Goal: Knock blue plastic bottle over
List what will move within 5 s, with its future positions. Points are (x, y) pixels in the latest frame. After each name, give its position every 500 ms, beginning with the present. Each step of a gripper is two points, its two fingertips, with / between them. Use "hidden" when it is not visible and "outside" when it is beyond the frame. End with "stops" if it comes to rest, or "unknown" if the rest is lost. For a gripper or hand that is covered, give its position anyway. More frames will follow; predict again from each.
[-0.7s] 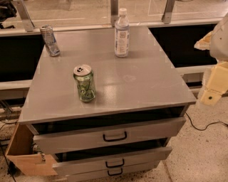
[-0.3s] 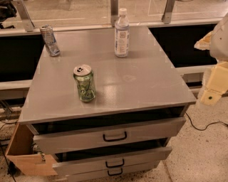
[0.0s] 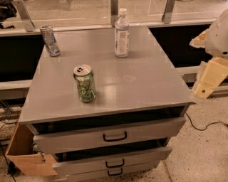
clear plastic bottle with blue and white label: (122, 35) (122, 35) (122, 35) (122, 35) (122, 35) (120, 35) (114, 35) (98, 54) (97, 70) (99, 74) (99, 74)
robot gripper with yellow fingers: (195, 100)/(190, 44) (172, 83)/(172, 35) (154, 71)/(159, 29) (138, 61)/(147, 24) (126, 57)/(137, 24) (116, 56)/(128, 26) (105, 56)/(117, 27) (97, 56)/(108, 27) (96, 56)/(107, 26) (103, 54)/(114, 25) (120, 49)/(131, 21)

